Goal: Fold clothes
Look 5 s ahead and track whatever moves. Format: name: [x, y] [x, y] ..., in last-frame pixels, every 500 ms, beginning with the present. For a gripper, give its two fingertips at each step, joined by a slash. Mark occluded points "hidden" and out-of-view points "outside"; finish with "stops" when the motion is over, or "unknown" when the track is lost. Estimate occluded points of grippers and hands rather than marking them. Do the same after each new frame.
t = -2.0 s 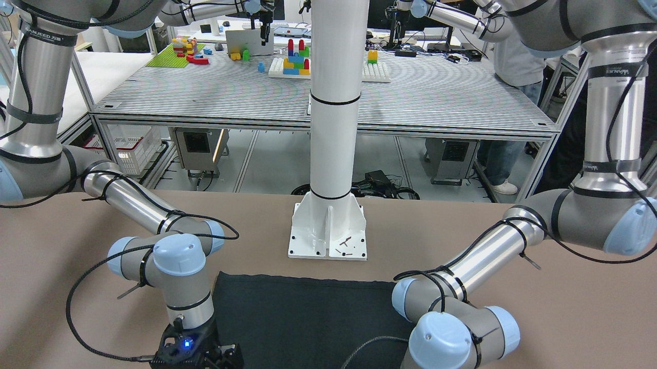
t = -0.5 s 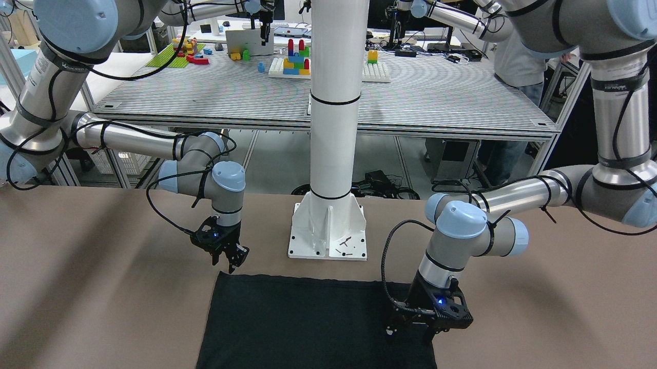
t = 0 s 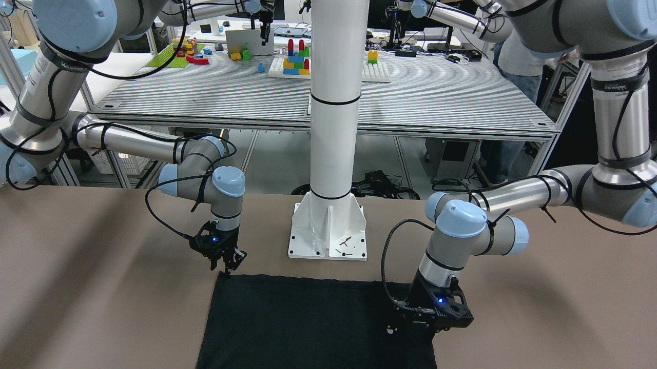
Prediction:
black garment: [317, 325] [317, 325] [317, 325] [317, 325] [317, 325] [317, 324] [317, 324] [314, 319] [313, 323] [307, 334] [266, 352]
left gripper: [212, 270]/[227, 276] [216, 268]/[227, 272] [219, 266]/[226, 269] [222, 265]/[226, 266] [224, 264]/[227, 265] [225, 263]/[228, 264] [226, 262]/[229, 263] [221, 249]/[225, 250] [208, 273]/[211, 274] [191, 313]/[195, 314] outside
right gripper: [394, 340]/[425, 344] [398, 323]/[426, 325] [401, 305]/[427, 305] [405, 288]/[428, 286] [408, 284]/[425, 283] [412, 282]/[422, 281] [415, 279]/[419, 279] [412, 262]/[416, 262] [412, 281]/[416, 281] [414, 317]/[418, 317] outside

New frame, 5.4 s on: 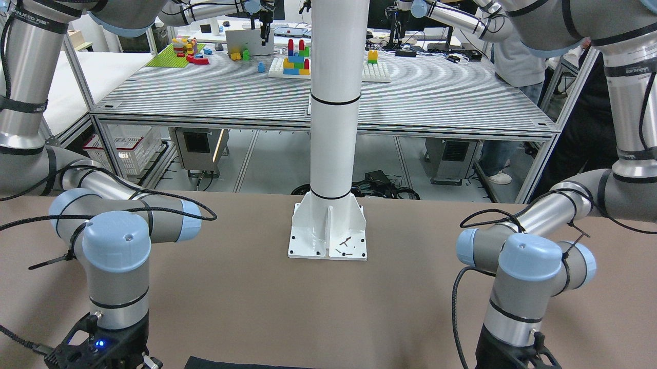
black garment: [236, 366] hidden hidden hidden hidden hidden hidden hidden hidden [229, 357] [251, 336]
left gripper: outside outside outside outside outside outside outside outside outside [196, 331]/[200, 332] [234, 271]/[235, 276]

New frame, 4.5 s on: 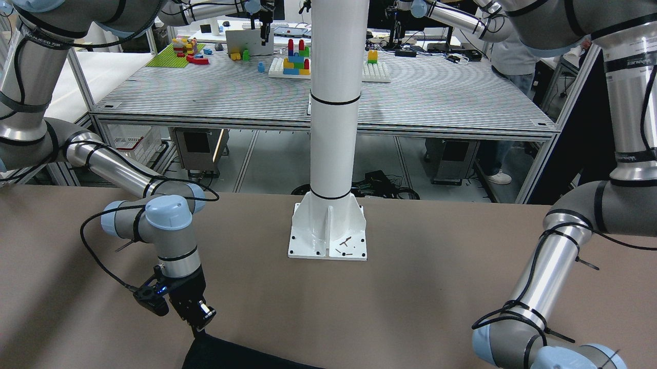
black garment: [229, 357] [253, 335] [275, 315] [275, 316] [275, 316] [275, 317] [275, 317] [283, 319] [291, 321] [299, 324] [305, 328]
left gripper: [196, 331]/[200, 332] [237, 266]/[237, 271] [274, 210]/[271, 219] [259, 237]/[268, 244] [243, 264]/[266, 270] [233, 282]/[263, 287] [228, 288]/[258, 293] [228, 289]/[257, 294] [227, 289]/[257, 295] [228, 291]/[258, 296] [233, 300]/[265, 304]

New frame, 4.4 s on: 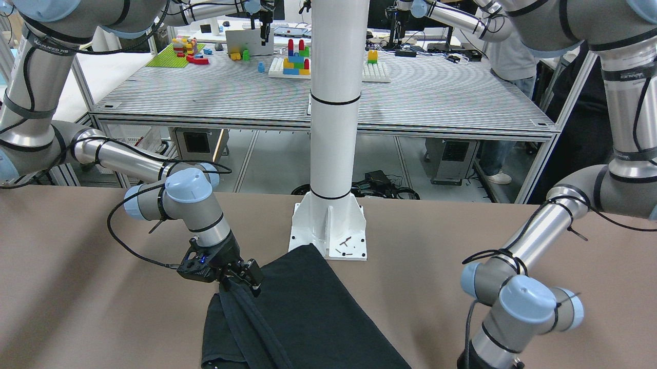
black garment: [298, 323] [304, 327] [311, 331] [316, 335] [316, 335] [316, 335] [316, 335] [315, 335] [307, 331] stops
left gripper: [227, 290]/[257, 295] [232, 299]/[263, 302] [237, 307]/[270, 310] [244, 314]/[278, 315] [264, 312]/[290, 312] [280, 311]/[298, 310] [283, 313]/[293, 312] [284, 313]/[288, 312] [267, 291]/[272, 290] [259, 289]/[276, 288] [254, 287]/[278, 287]

